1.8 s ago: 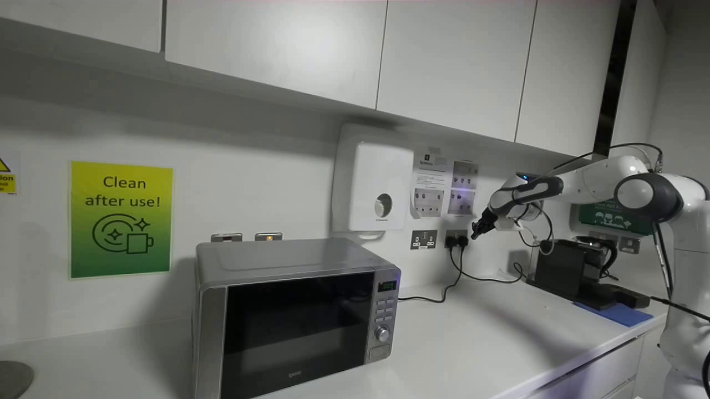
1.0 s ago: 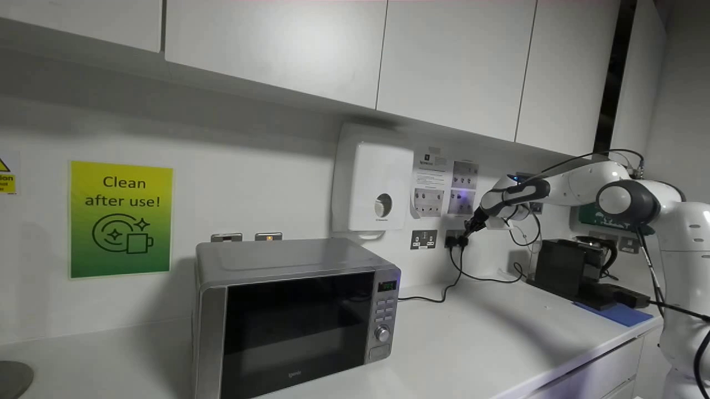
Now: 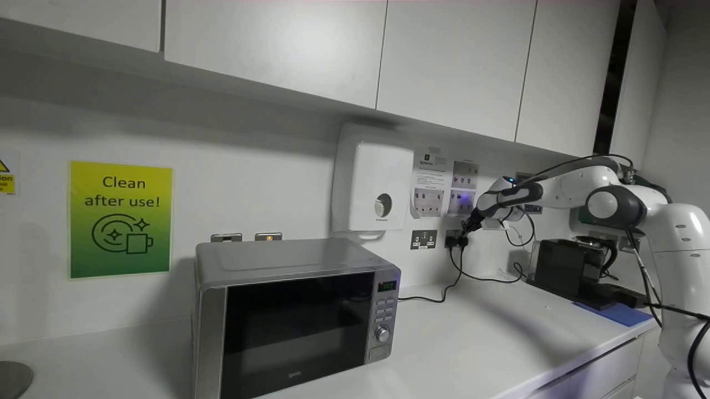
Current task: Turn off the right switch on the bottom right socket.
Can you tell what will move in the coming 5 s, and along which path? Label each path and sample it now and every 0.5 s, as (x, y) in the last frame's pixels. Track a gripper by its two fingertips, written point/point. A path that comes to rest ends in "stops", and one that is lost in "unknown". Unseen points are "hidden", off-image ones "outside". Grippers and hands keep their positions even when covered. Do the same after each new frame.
gripper: (463, 236)/(463, 236) (462, 236)/(461, 236) (460, 236)/(460, 236) (460, 236)/(460, 236) (460, 236)/(460, 236) (459, 235)/(459, 235) (459, 231)/(458, 231) (462, 230)/(462, 230) (467, 233)/(466, 233) (478, 240)/(477, 240) (493, 244)/(492, 244)

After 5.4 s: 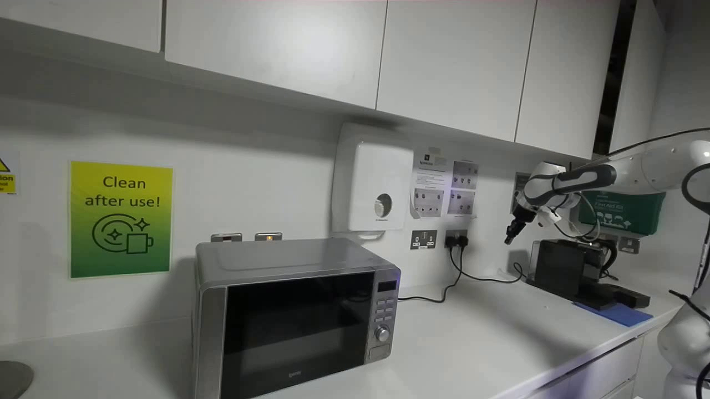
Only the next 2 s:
gripper: (506, 243)/(506, 244) (524, 241)/(524, 241) (553, 243)/(553, 243) (565, 243)/(565, 243) (568, 242)/(565, 243)

